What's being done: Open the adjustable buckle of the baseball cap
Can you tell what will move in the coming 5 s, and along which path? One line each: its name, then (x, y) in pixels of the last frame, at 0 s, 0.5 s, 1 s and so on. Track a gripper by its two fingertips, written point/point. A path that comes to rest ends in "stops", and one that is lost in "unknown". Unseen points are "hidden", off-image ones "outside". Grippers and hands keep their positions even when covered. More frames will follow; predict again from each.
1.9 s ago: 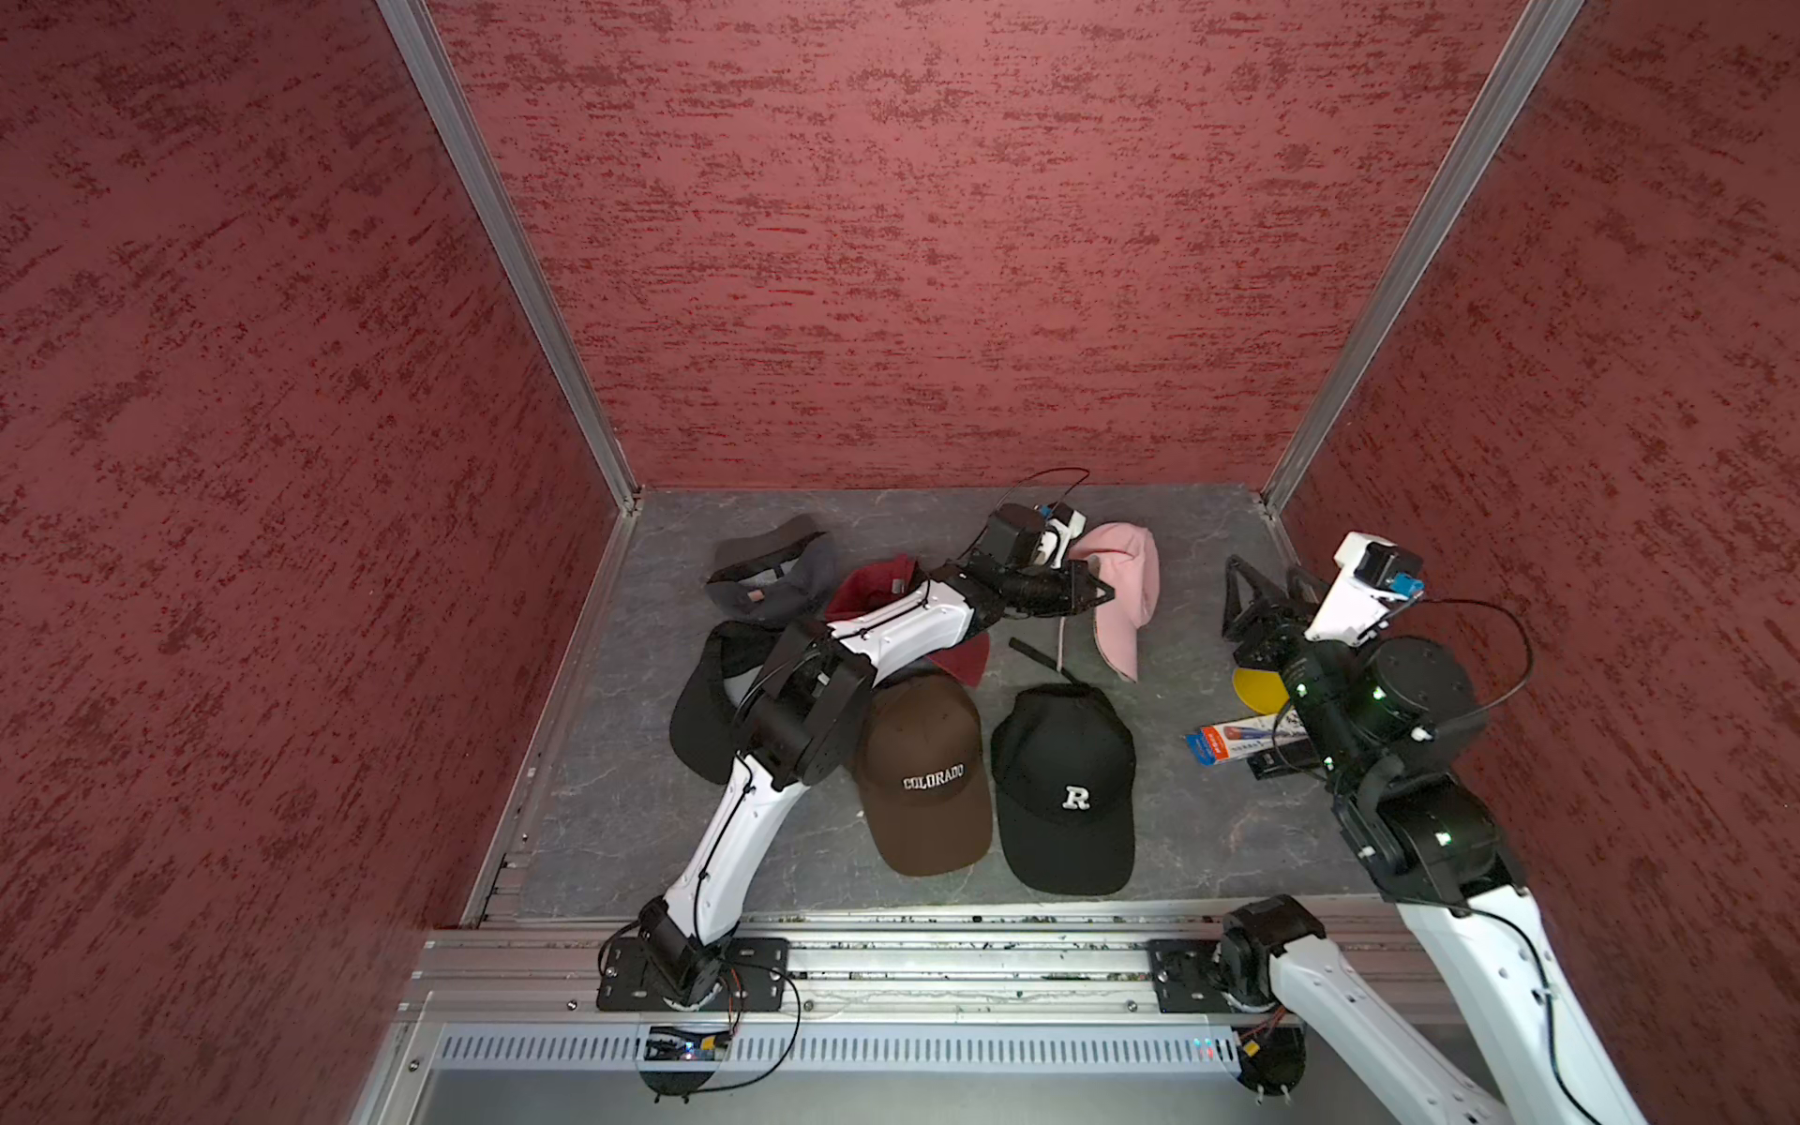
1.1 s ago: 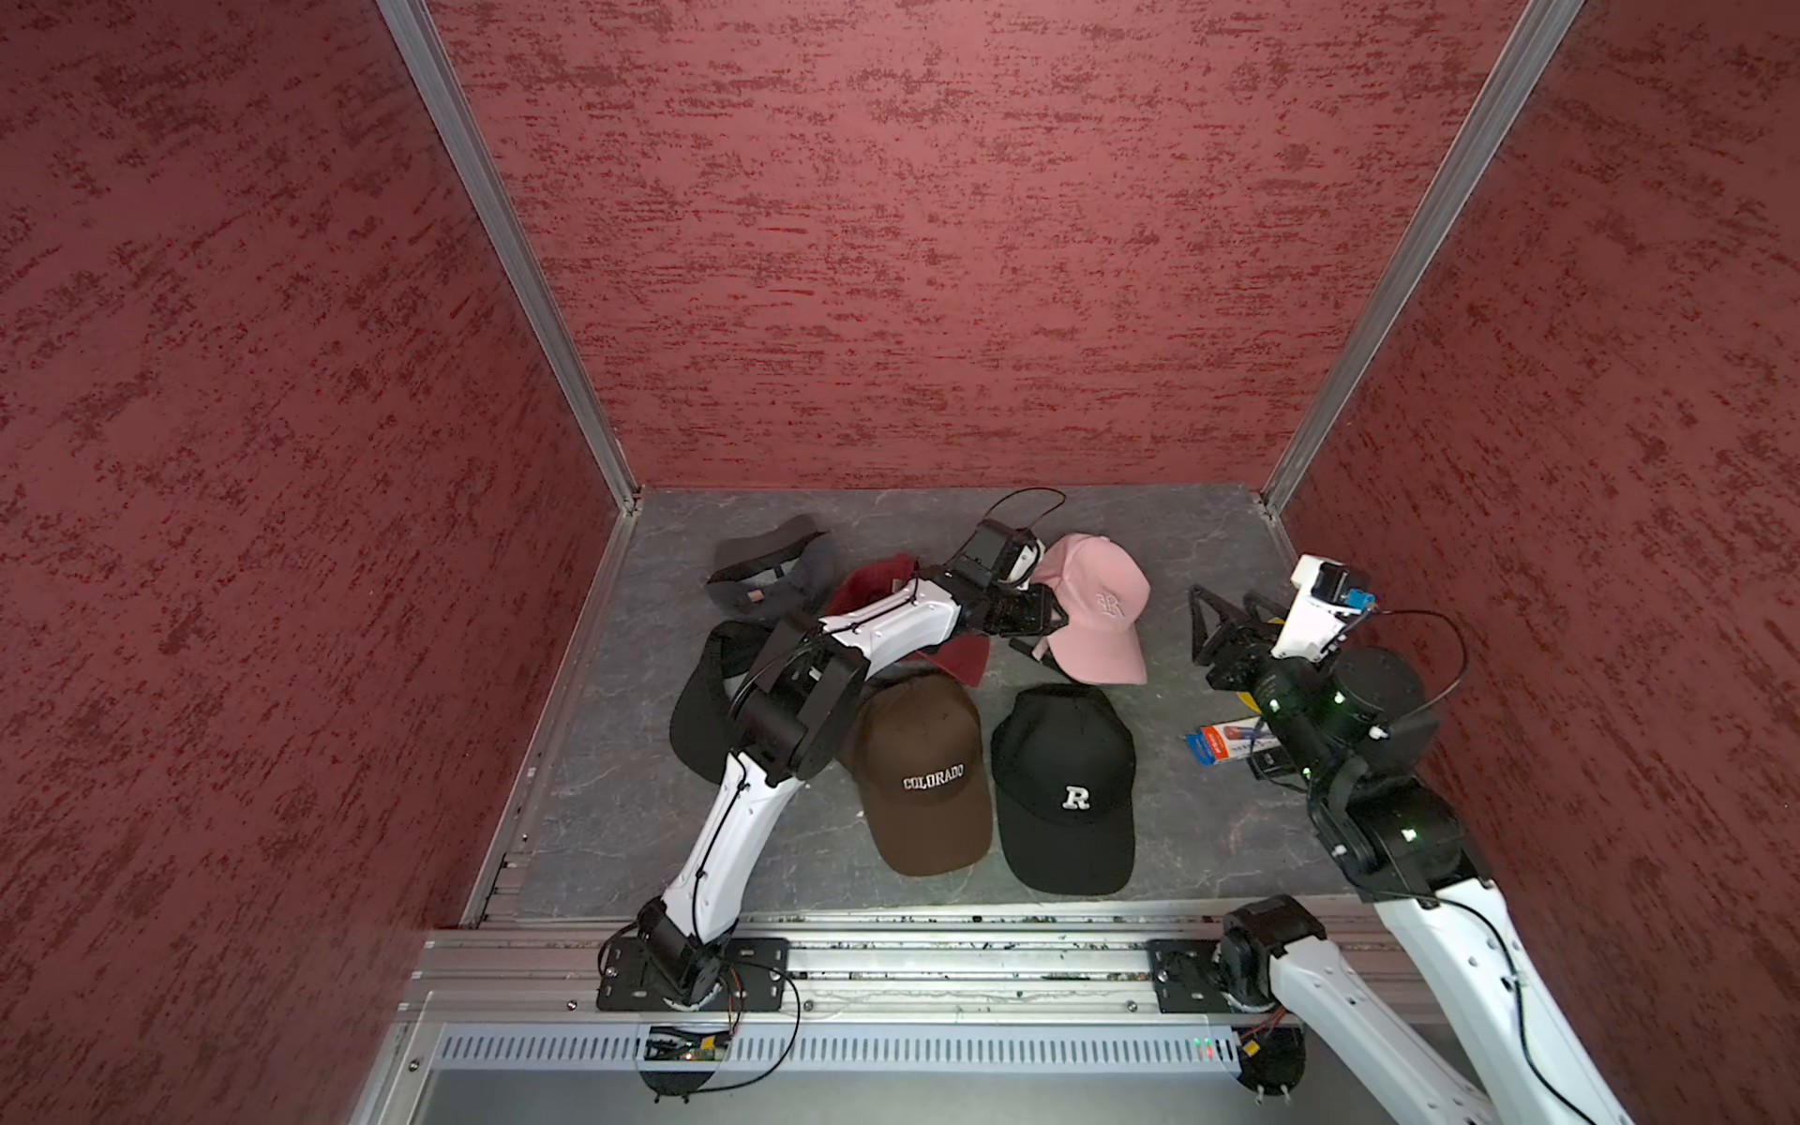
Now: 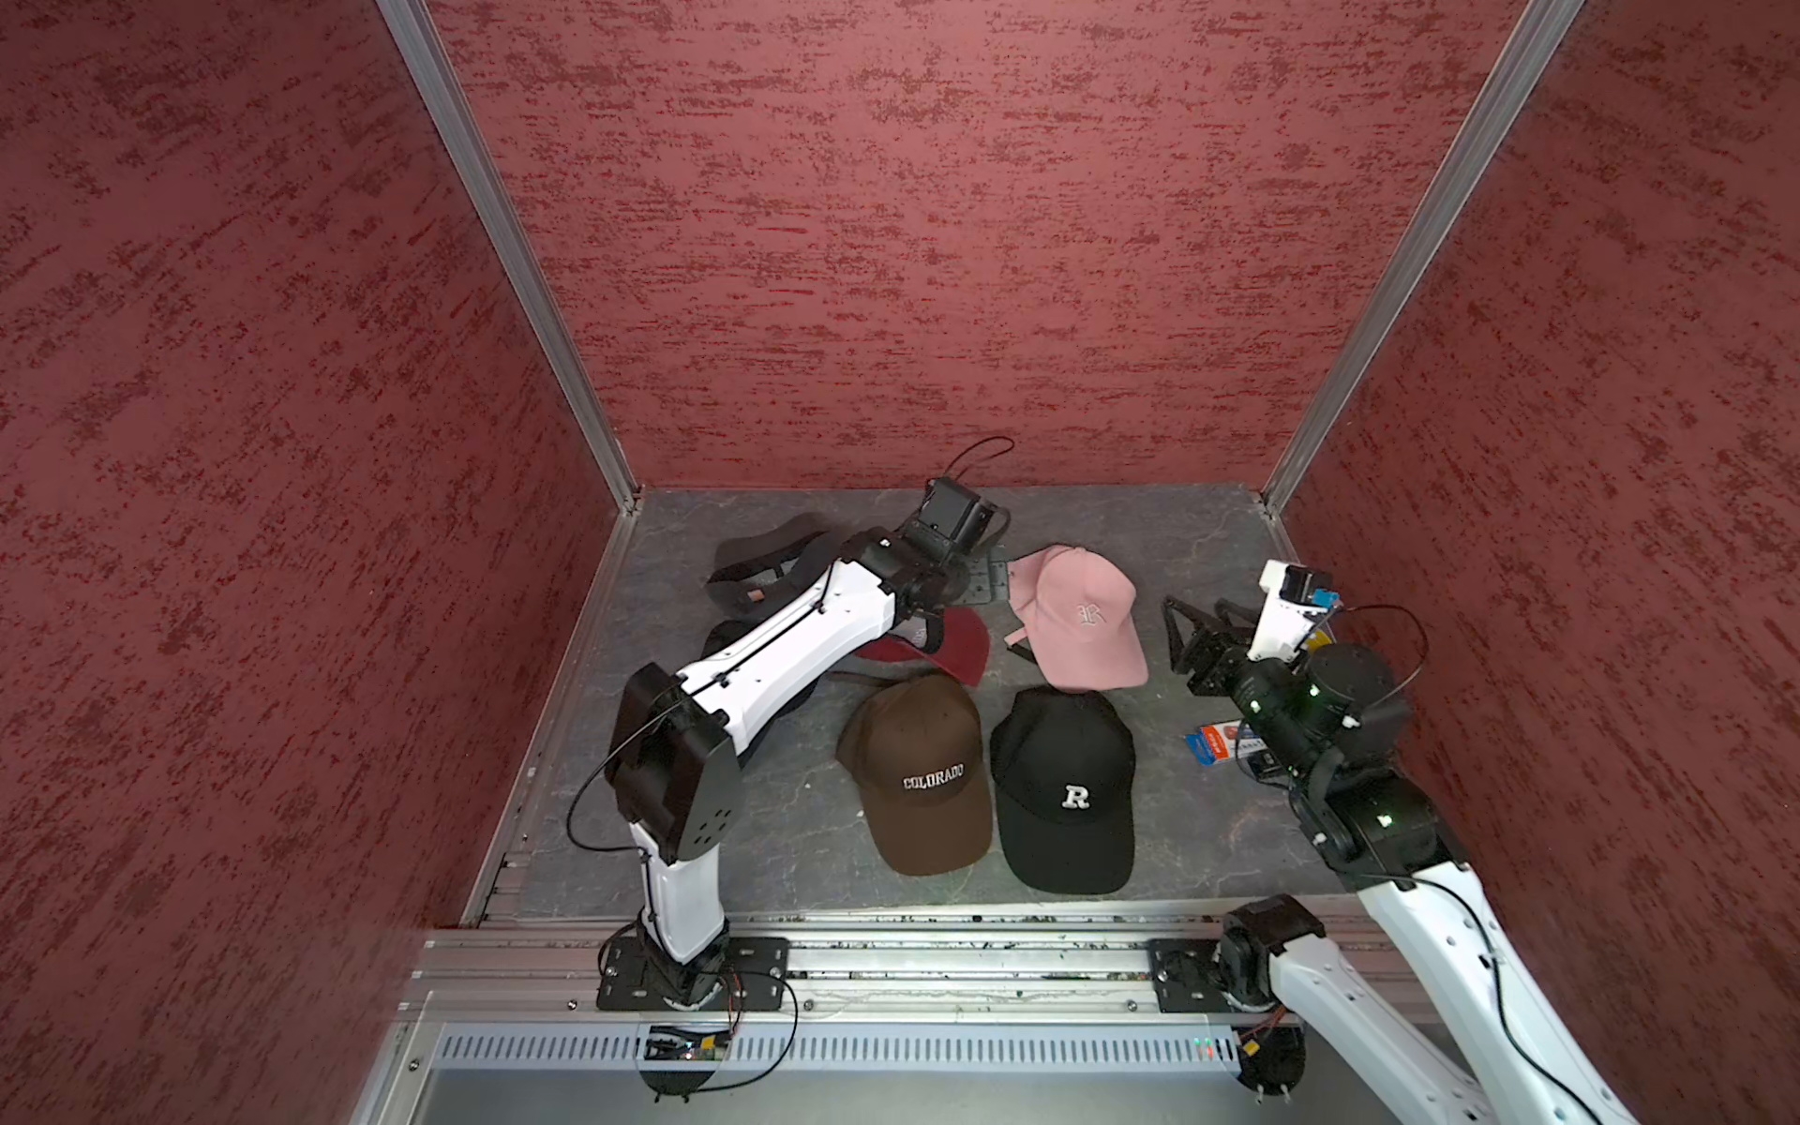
red baseball cap: (908, 619) (908, 619) (911, 618) (928, 615) (966, 605) (1010, 571) (1096, 521) (1148, 567) (1156, 584) (1164, 590) (1171, 584)
robot's left gripper: (935, 581)/(1000, 577) (851, 644)/(916, 628) (858, 649)/(914, 631) (895, 634)/(912, 627) (919, 605)/(922, 604) (963, 568)/(967, 568) (1032, 530)/(1036, 531) (1074, 578)/(1078, 580) (1086, 588)/(1089, 590) (1085, 597)/(1089, 599) (1078, 590)/(1128, 639)
robot's right gripper: (1166, 602)/(1212, 605) (1151, 608)/(1196, 609) (1155, 609)/(1200, 609) (1154, 614)/(1199, 615) (1152, 615)/(1197, 616) (1154, 616)/(1200, 618) (1148, 617)/(1196, 613) (1152, 604)/(1199, 593) (1175, 600)/(1222, 589) (1208, 602)/(1216, 600) (1198, 599)/(1200, 599)

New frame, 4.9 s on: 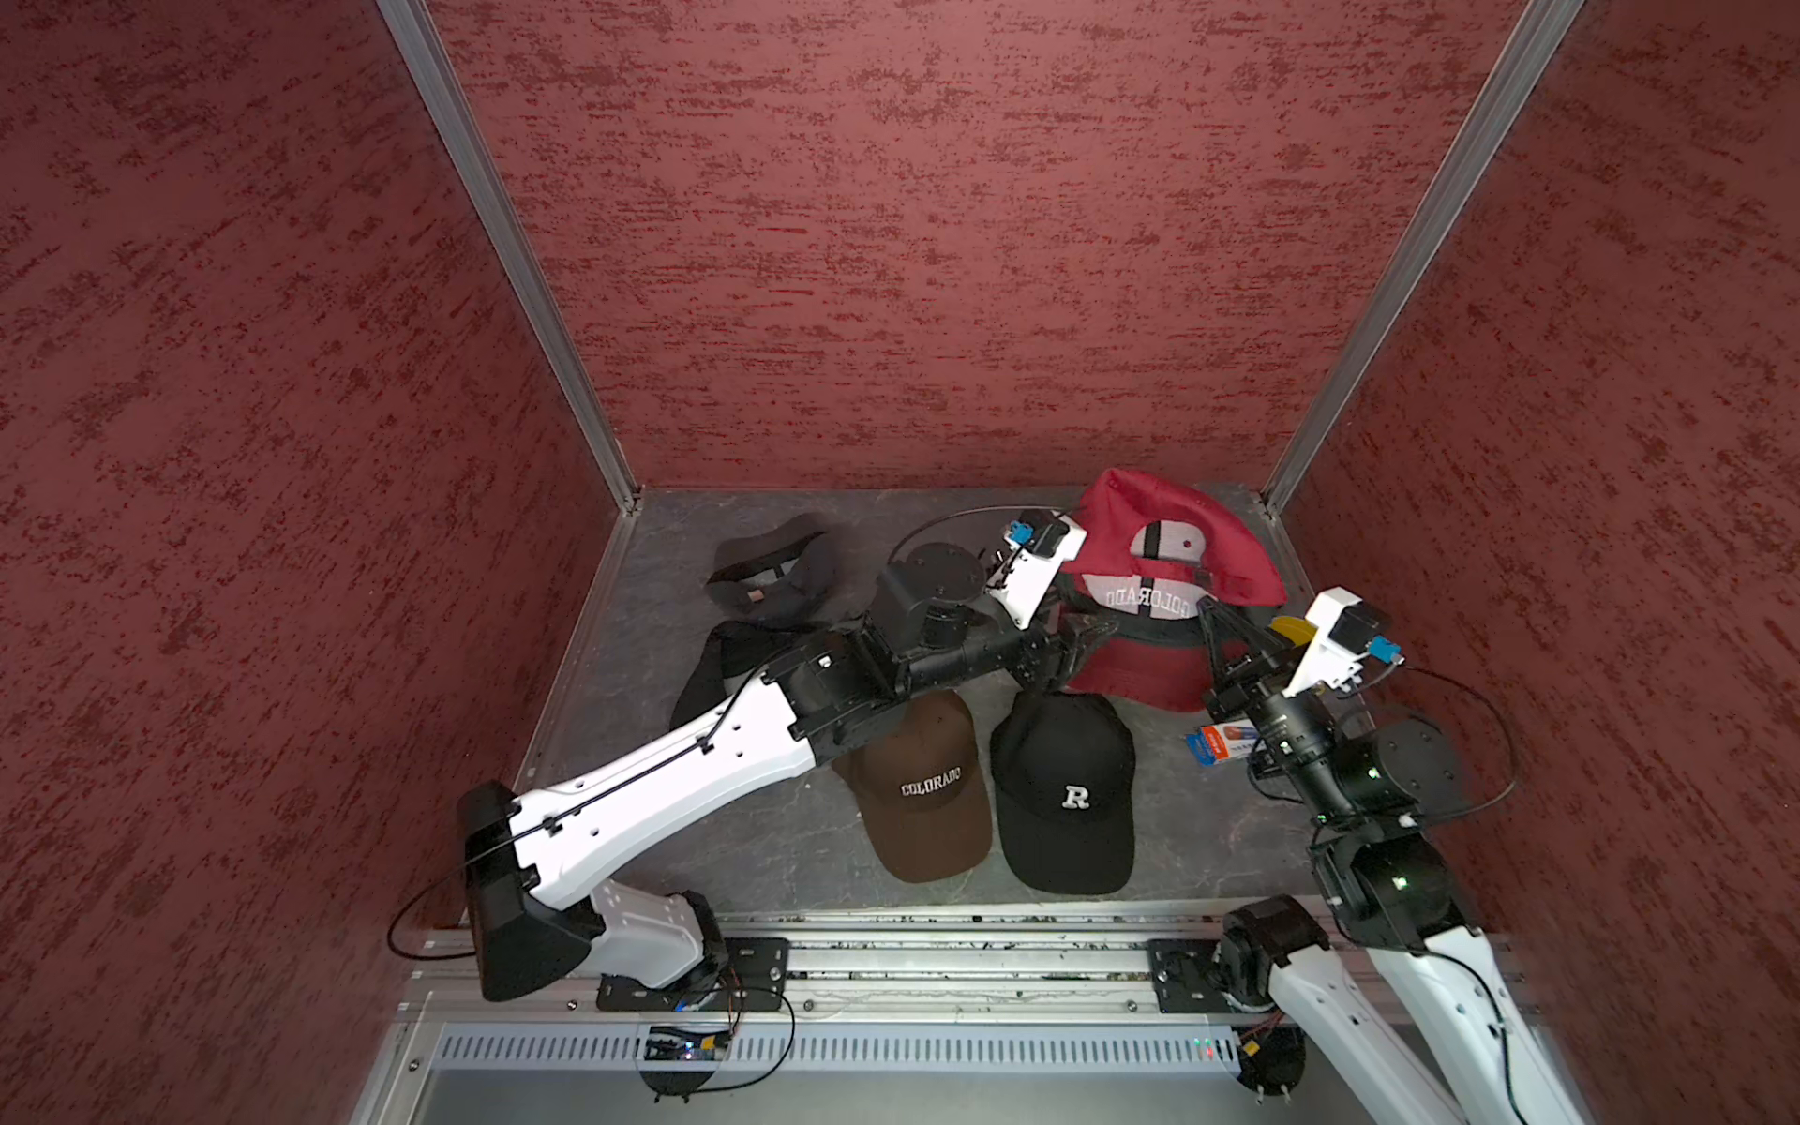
red baseball cap: (1164, 585) (1195, 579) (1162, 582) (1153, 588) (1143, 599) (1134, 607) (1131, 612) (1133, 616) (1120, 668) stops
robot's left gripper: (1076, 587)/(1116, 624) (1114, 598)/(1166, 671) (1047, 605)/(1102, 673) (1129, 583)/(1161, 649) (1148, 580)/(1164, 637) (1133, 556)/(1148, 595) (1142, 603)/(1143, 606) (1142, 607)/(1143, 610) (1147, 604)/(1149, 607) (1151, 613)/(1152, 616) (1155, 624)/(1158, 627)
robot's right gripper: (1202, 600)/(1204, 599) (1196, 594)/(1197, 593) (1206, 596)/(1208, 596) (1200, 604)/(1201, 604) (1191, 608)/(1192, 608) (1179, 611)/(1180, 610) (1175, 610)/(1176, 610) (1169, 613)/(1171, 612) (1158, 619)/(1186, 607) (1165, 618)/(1197, 602) (1177, 600)/(1180, 598)

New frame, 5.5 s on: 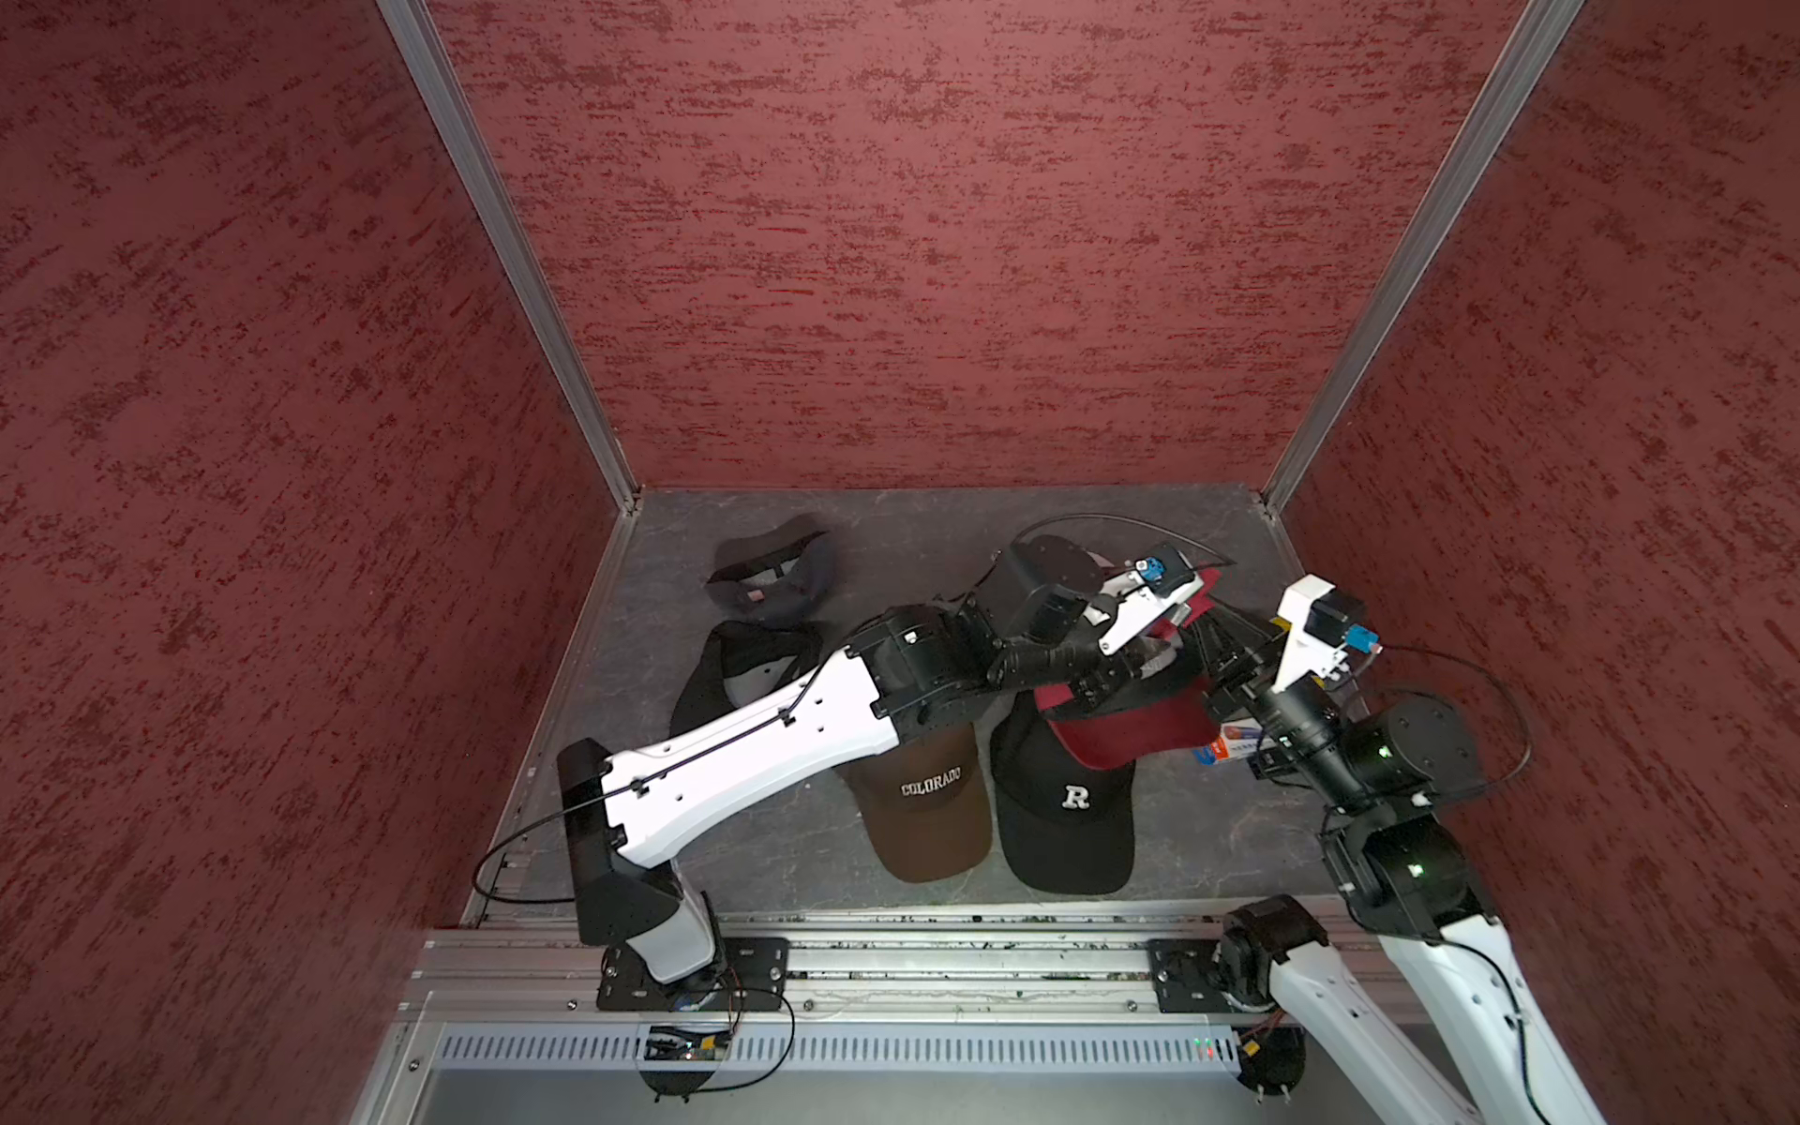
robot's left gripper: (1147, 619)/(1166, 649) (1158, 601)/(1182, 638) (1185, 563)/(1212, 597) (1202, 589)/(1204, 592) (1175, 612)/(1176, 615) (1169, 605)/(1193, 641) (1112, 588)/(1141, 628) (1117, 616)/(1145, 652) (1131, 627)/(1154, 657) (1141, 640)/(1143, 643) (1136, 643)/(1138, 645)
robot's right gripper: (1185, 594)/(1187, 593) (1181, 593)/(1183, 592) (1179, 595)/(1180, 594) (1172, 597)/(1173, 596) (1165, 593)/(1167, 593) (1163, 589)/(1164, 589) (1158, 588)/(1160, 588) (1156, 587)/(1157, 586) (1153, 589)/(1154, 589) (1152, 590)/(1160, 585) (1142, 615)/(1166, 595)

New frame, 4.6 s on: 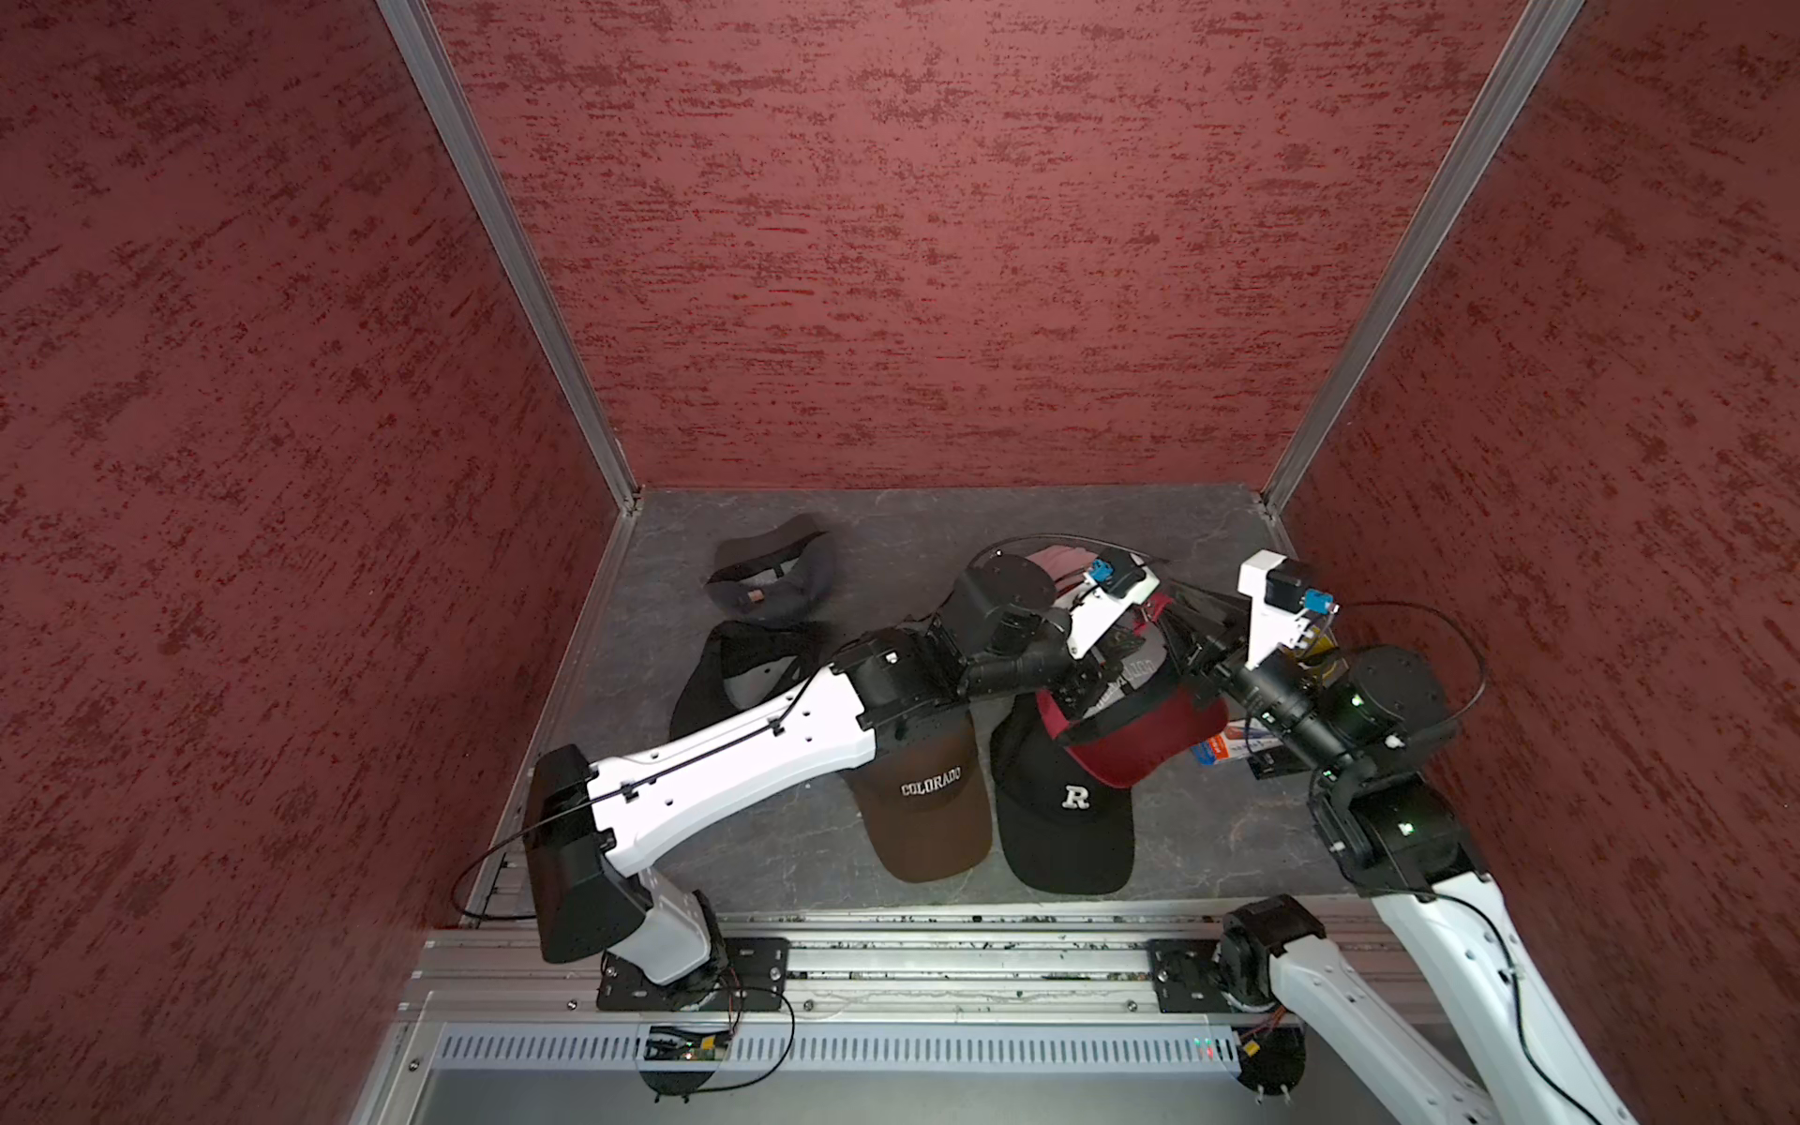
red baseball cap: (1131, 692) (1105, 706) (1122, 712) (1119, 709) (1128, 695) (1144, 641) (1161, 594) (1160, 578) (1161, 570) (1200, 570) (1129, 572)
robot's left gripper: (1140, 641)/(1141, 643) (1136, 643)/(1138, 645) (1149, 644)/(1151, 647) (1150, 643)/(1152, 645) (1123, 648)/(1125, 651) (1088, 570)/(1126, 605) (1150, 617)/(1197, 671) (1178, 643)/(1231, 699) (1171, 622)/(1213, 655) (1181, 648)/(1184, 650) (1129, 649)/(1131, 651)
robot's right gripper: (1149, 596)/(1165, 585) (1141, 618)/(1165, 597) (1144, 617)/(1157, 606) (1164, 605)/(1165, 604) (1174, 585)/(1176, 585) (1189, 555)/(1191, 555) (1222, 516)/(1224, 516) (1230, 502)/(1232, 503) (1228, 503)/(1230, 503) (1218, 510)/(1219, 511) (1187, 509)/(1219, 513)

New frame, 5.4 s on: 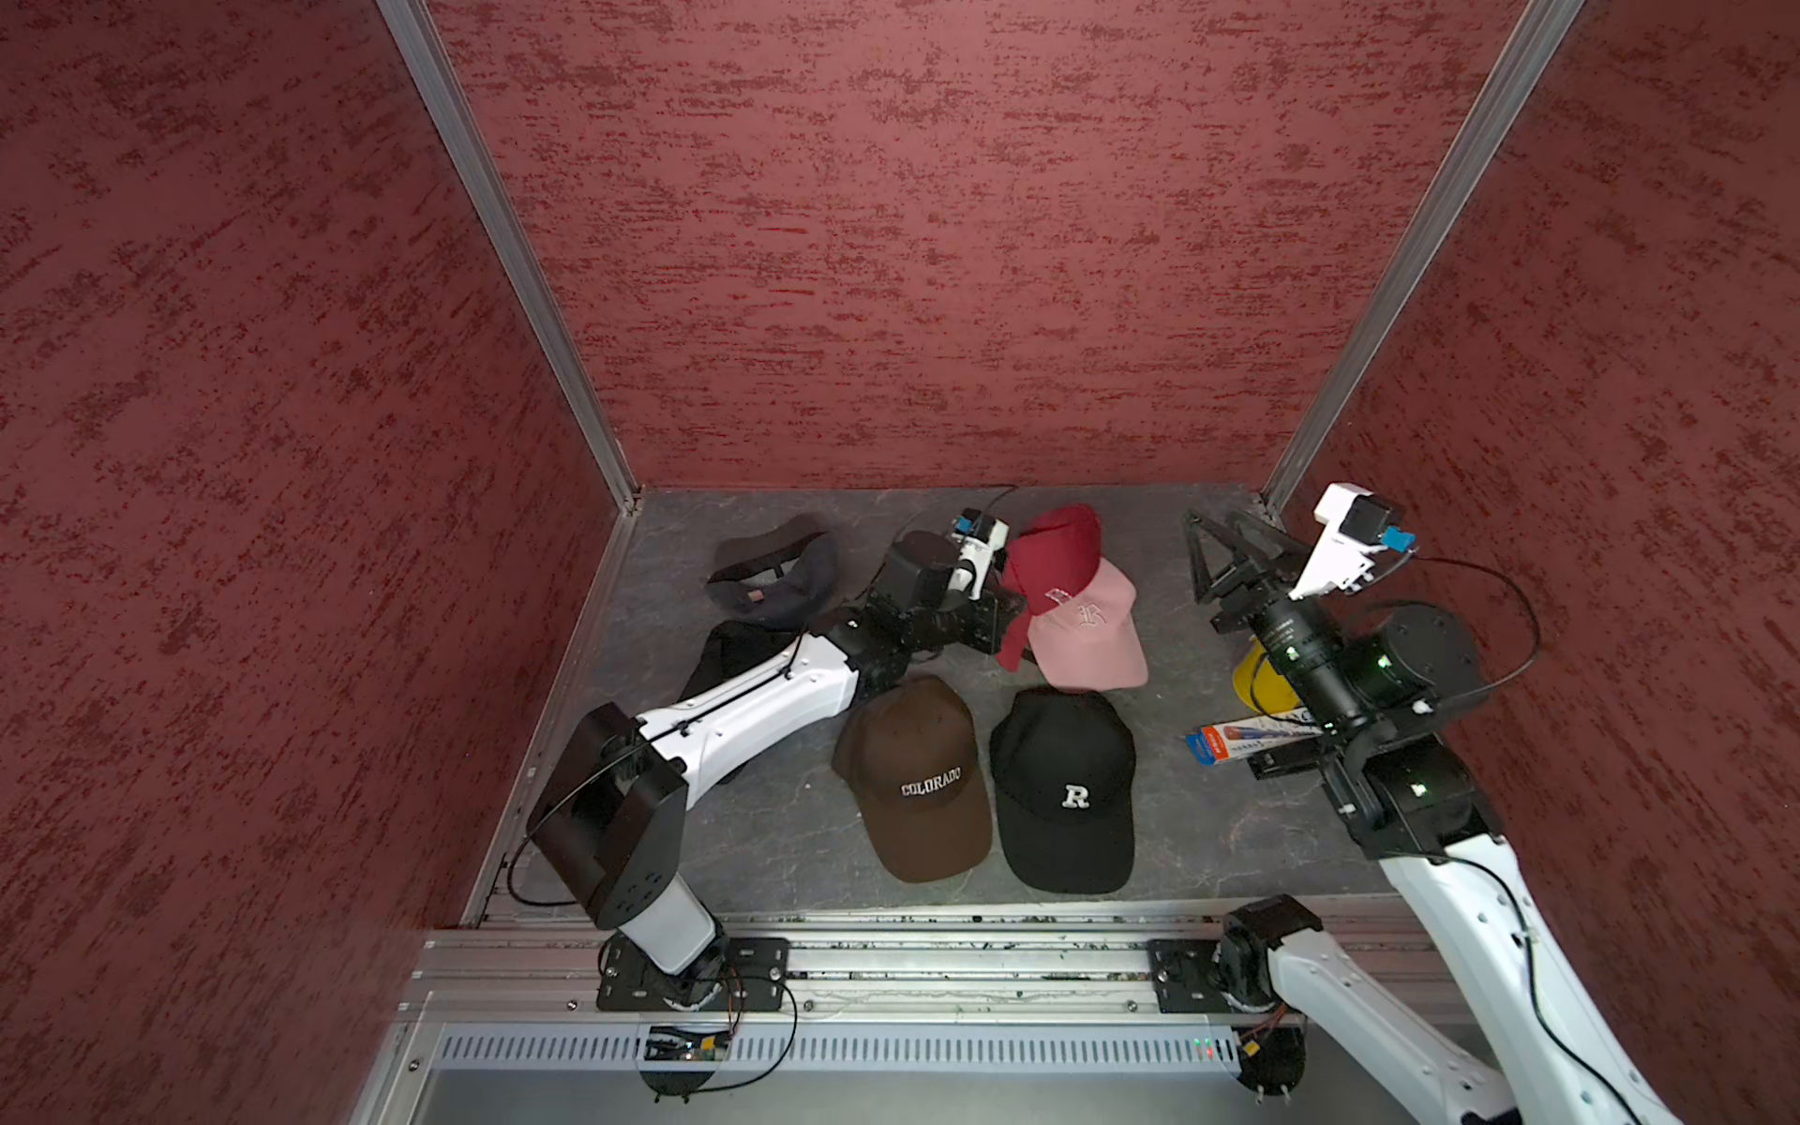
red baseball cap: (1049, 574) (1007, 578) (967, 582) (957, 588) (946, 594) stops
plain charcoal baseball cap: (740, 697) (740, 697) (740, 697) (740, 697) (740, 697) (740, 697) (740, 697) (743, 699) (776, 704) (823, 677) (886, 629)
robot's left gripper: (1024, 603)/(1026, 603) (967, 578)/(969, 578) (951, 597)/(952, 595) (917, 634)/(952, 615) (901, 627)/(962, 619) (857, 597)/(926, 596) (780, 663)/(837, 652) (799, 675)/(843, 668) (837, 655)/(839, 655) (842, 615)/(845, 614) (901, 536)/(904, 535)
robot's right gripper: (1190, 515)/(1226, 513) (1184, 541)/(1220, 538) (1172, 557)/(1208, 554) (1153, 567)/(1187, 565) (1151, 568)/(1185, 565) (1147, 571)/(1181, 566) (1123, 575)/(1155, 568) (1125, 576)/(1154, 568) (1125, 582)/(1154, 576) (1106, 583)/(1131, 576) (1055, 612)/(1078, 589)

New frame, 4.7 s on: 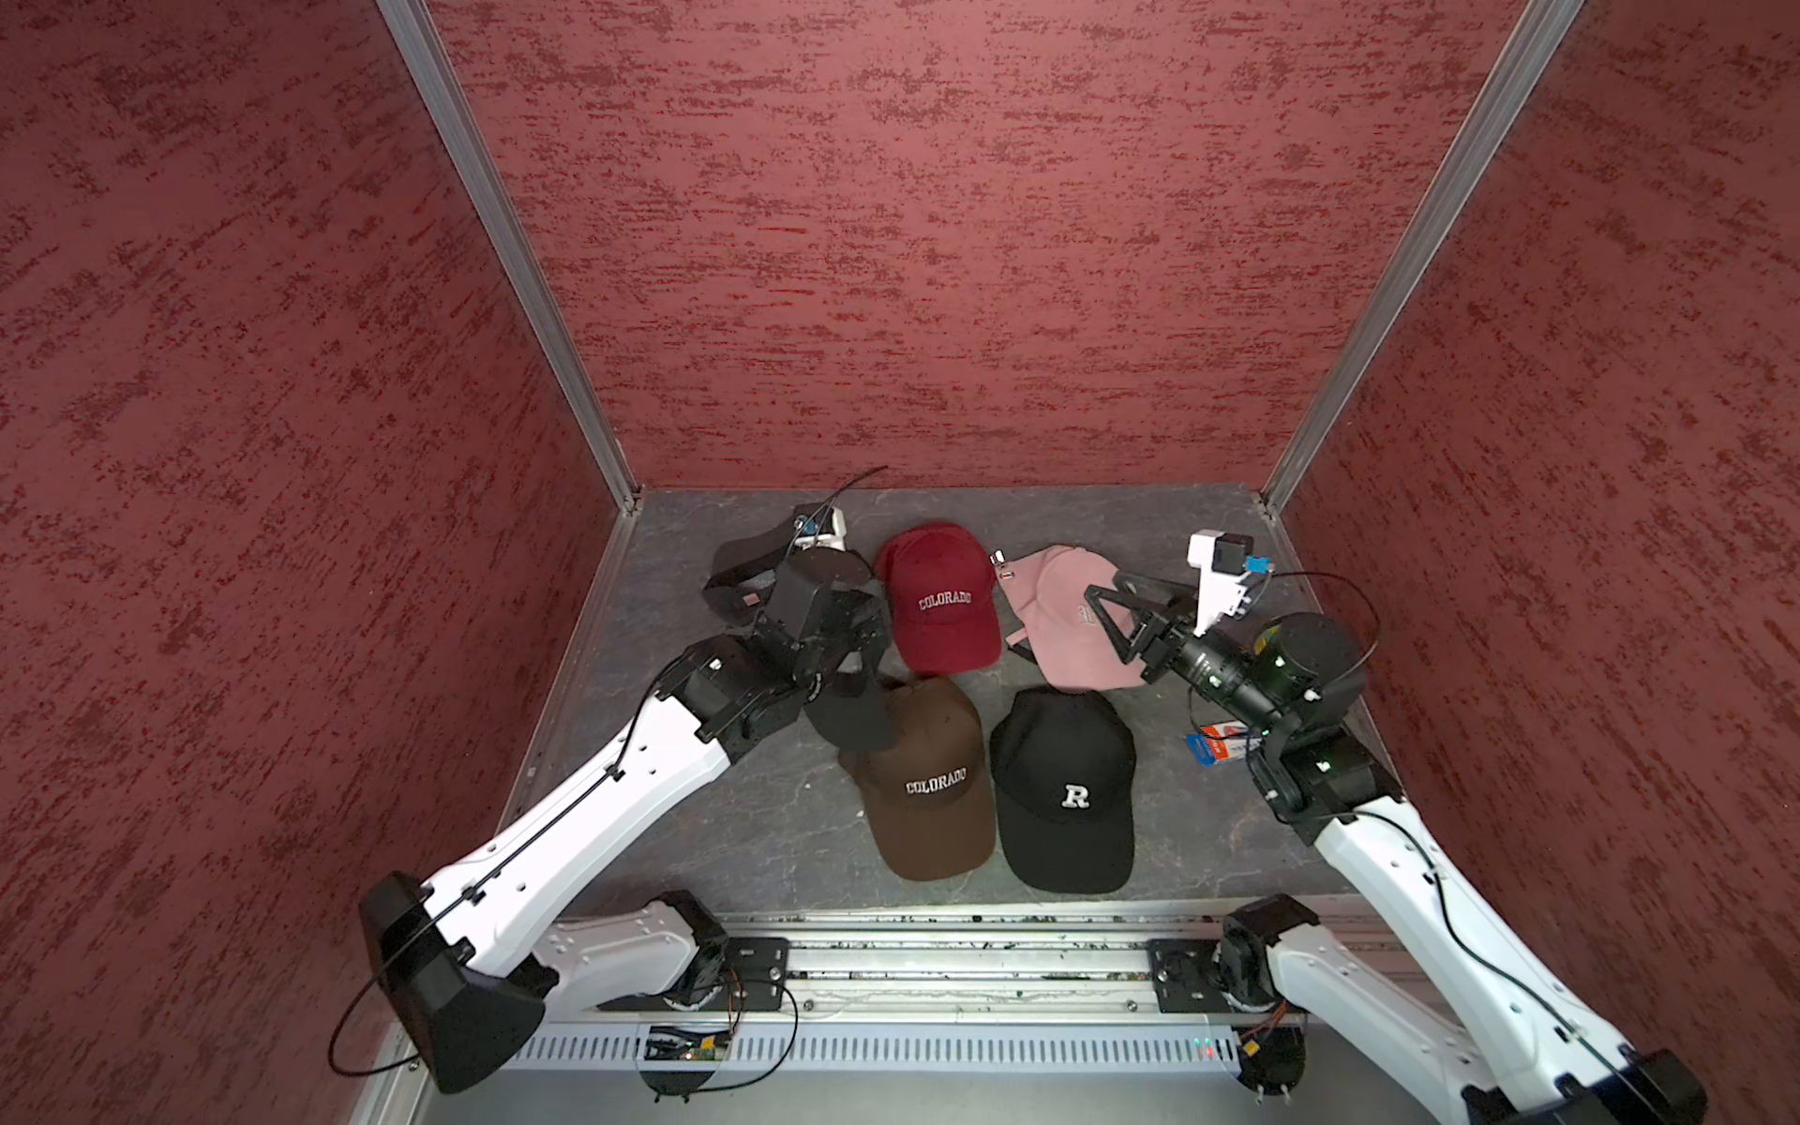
plain charcoal baseball cap: (841, 658) (916, 609) (982, 610) (1019, 601) (1003, 613) (978, 648) (973, 644) (961, 632) (970, 640) stops
robot's left gripper: (864, 585)/(867, 585) (932, 522)/(936, 522) (1010, 538)/(1013, 538) (1048, 538)/(1051, 538) (1045, 538)/(1091, 542) (961, 530)/(1032, 559) (882, 586)/(942, 629) (880, 616)/(929, 670) (928, 589)/(967, 636) (899, 573)/(936, 608) (925, 594)/(928, 596)
robot's right gripper: (1089, 590)/(1112, 578) (1027, 637)/(1049, 607) (999, 640)/(1028, 608) (1042, 599)/(1063, 590) (1059, 598)/(1061, 598) (1029, 620)/(1030, 619) (1019, 620)/(1021, 619) (1028, 614)/(1029, 613) stops

